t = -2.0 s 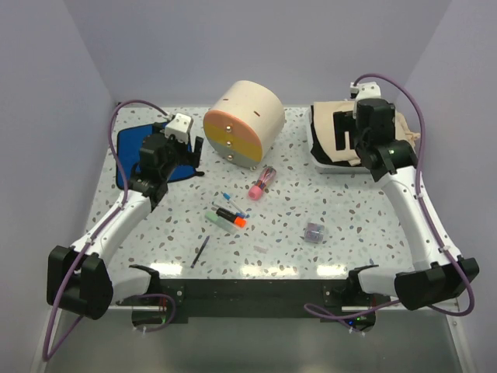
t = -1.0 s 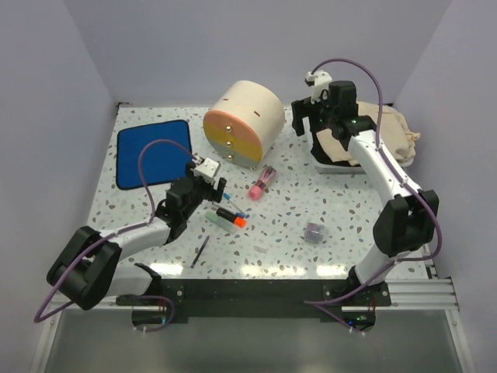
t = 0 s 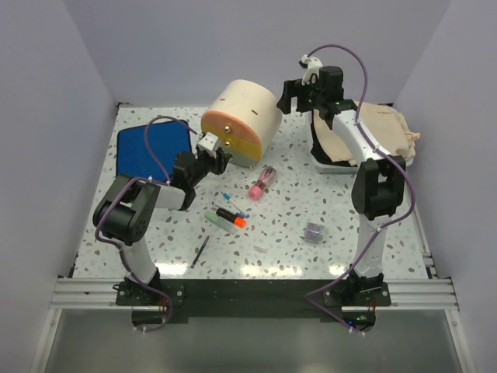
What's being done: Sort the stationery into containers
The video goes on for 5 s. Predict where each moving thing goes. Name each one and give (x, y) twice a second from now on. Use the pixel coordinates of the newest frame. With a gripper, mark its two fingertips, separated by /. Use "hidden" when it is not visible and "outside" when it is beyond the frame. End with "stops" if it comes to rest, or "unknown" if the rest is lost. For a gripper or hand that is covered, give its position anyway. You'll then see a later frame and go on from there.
grey-green drawer: (237, 154) (237, 154) (237, 154) (237, 154) (237, 154) (233, 157) (227, 162) (223, 165) stops
robot's left gripper: (222, 148)/(231, 153) (225, 151)/(233, 154) (225, 153)/(233, 156) (226, 156)/(234, 159) (227, 155)/(232, 156) (223, 162)/(229, 163) (217, 174)/(222, 177) (213, 179)/(220, 181) (201, 175)/(224, 186) (167, 156)/(194, 164) (140, 147)/(169, 151)
robot's right gripper: (277, 105)/(298, 99) (276, 103)/(296, 97) (275, 103)/(295, 97) (276, 103)/(296, 97) (276, 103)/(296, 98) (276, 103)/(296, 98) (276, 106)/(296, 101) (277, 107)/(296, 102) (280, 113)/(301, 105) (273, 149)/(293, 131) (235, 181)/(252, 158)

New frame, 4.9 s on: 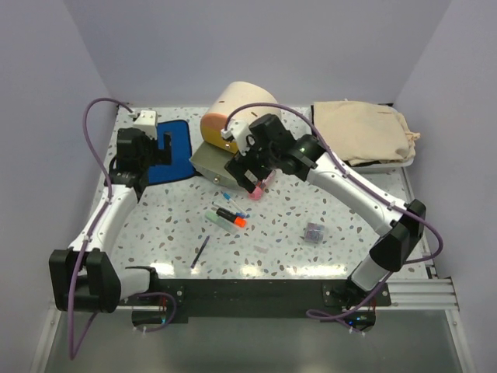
pale green highlighter: (221, 222) (221, 222) (221, 222) (221, 222) (221, 222) (221, 222) (217, 224) hidden hidden (227, 166) (227, 164)
robot's left gripper: (138, 146)/(167, 149) (144, 157)/(172, 168) (133, 166)/(163, 172) (111, 189)/(141, 182) (110, 190)/(140, 183) (110, 190)/(140, 183) (110, 190)/(140, 183) (113, 179)/(144, 175) (115, 176)/(146, 172) (117, 176)/(147, 172) (125, 170)/(155, 169)
robot's right gripper: (241, 182)/(258, 158) (236, 193)/(249, 168) (241, 205)/(246, 178) (221, 233)/(230, 216) (213, 226)/(220, 214) (215, 230)/(221, 220) (216, 226)/(216, 225) (206, 160)/(207, 158) (220, 157)/(221, 155) (220, 163)/(227, 148) (237, 218)/(238, 208)

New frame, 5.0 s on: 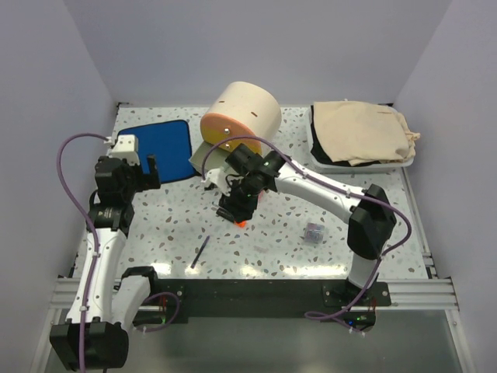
robot's left gripper: (125, 171)/(155, 170) (127, 177)/(157, 176) (126, 178)/(156, 177) (126, 178)/(156, 178) stops
robot's right gripper: (237, 221)/(239, 211) (227, 226)/(229, 219) (226, 222)/(228, 216) (221, 221)/(223, 215) (221, 229)/(224, 221) (228, 229)/(231, 220) (233, 228)/(236, 220) (236, 227)/(239, 218) (232, 223)/(235, 212) (235, 224)/(238, 213) (233, 221)/(237, 209)

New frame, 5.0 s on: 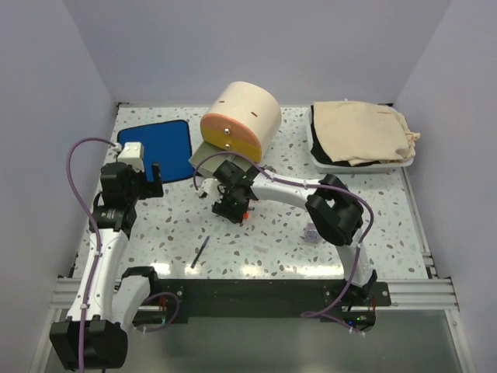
black highlighter with orange cap: (234, 213) (233, 214) hidden hidden hidden (229, 165) stops
white marker with dark blue cap: (233, 207) (233, 207) (233, 207) (233, 207) (233, 207) (233, 207) (233, 207) (233, 207) (233, 208) (234, 209) (224, 170)
robot's right gripper: (234, 221)/(237, 209) (236, 218)/(237, 213) (225, 185)/(227, 178) (225, 173)/(227, 167) (225, 173)/(231, 158) (237, 224)/(238, 212) (225, 219)/(226, 208) (221, 217)/(222, 203) (221, 210)/(221, 206) (224, 213)/(224, 212) (210, 168)/(210, 167)

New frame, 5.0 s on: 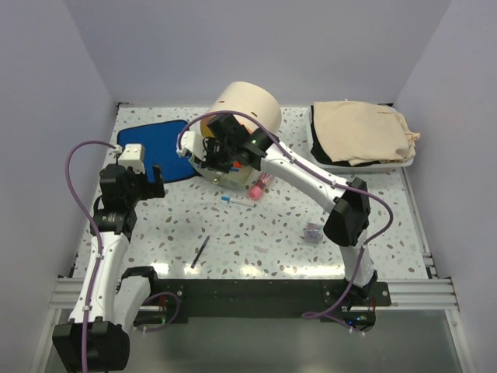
white marker with dark blue cap: (223, 167) (232, 165) hidden (234, 161) (234, 161) (234, 161) (234, 161) (233, 159) hidden hidden hidden
white marker with light blue cap: (238, 202) (238, 202) (238, 202) (238, 202) (238, 202) (238, 202) (238, 202) (236, 200) (225, 172) (221, 160) (224, 163)
robot's left gripper: (133, 179)/(162, 179) (134, 179)/(163, 180) (134, 179)/(163, 180) (136, 182)/(164, 182) (136, 183)/(164, 183) (136, 183)/(164, 183) (136, 183)/(164, 182) (137, 183)/(164, 183) (136, 180)/(164, 180) (136, 179)/(164, 179) (156, 172)/(179, 181)
robot's right gripper: (210, 166)/(210, 165) (217, 166)/(221, 151) (237, 211)/(238, 199) (239, 212)/(239, 201) (242, 208)/(243, 198) (242, 208)/(244, 200) (246, 211)/(247, 203) (246, 208)/(246, 207) (241, 181)/(242, 180) (227, 167)/(232, 156) (248, 187)/(252, 174)

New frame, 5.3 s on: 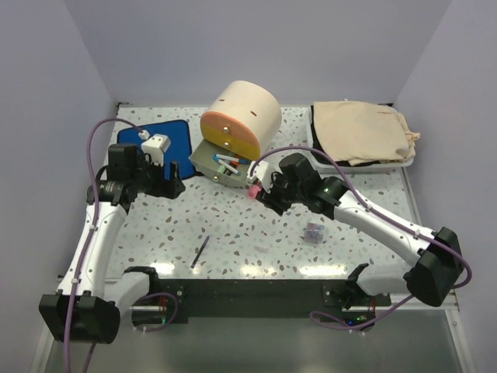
thin purple pen: (200, 252) (200, 252) (200, 252) (201, 252) (201, 252) (206, 253) (209, 255) (210, 256) (218, 248) (230, 235) (220, 229)
robot's left gripper: (164, 182)/(184, 187) (181, 232)/(199, 231) (187, 247)/(202, 248) (190, 252)/(202, 254) (200, 247)/(206, 249) (211, 226)/(220, 231) (206, 232)/(216, 238) (206, 256)/(213, 261) (217, 252)/(218, 252) (226, 236)/(226, 236) (216, 228)/(216, 228)
robot's right gripper: (265, 204)/(269, 192) (266, 189)/(271, 176) (260, 177)/(265, 165) (261, 170)/(267, 157) (270, 170)/(277, 157) (283, 168)/(291, 156) (289, 171)/(297, 159) (288, 168)/(296, 157) (289, 171)/(297, 159) (303, 177)/(312, 167) (289, 211)/(294, 199)

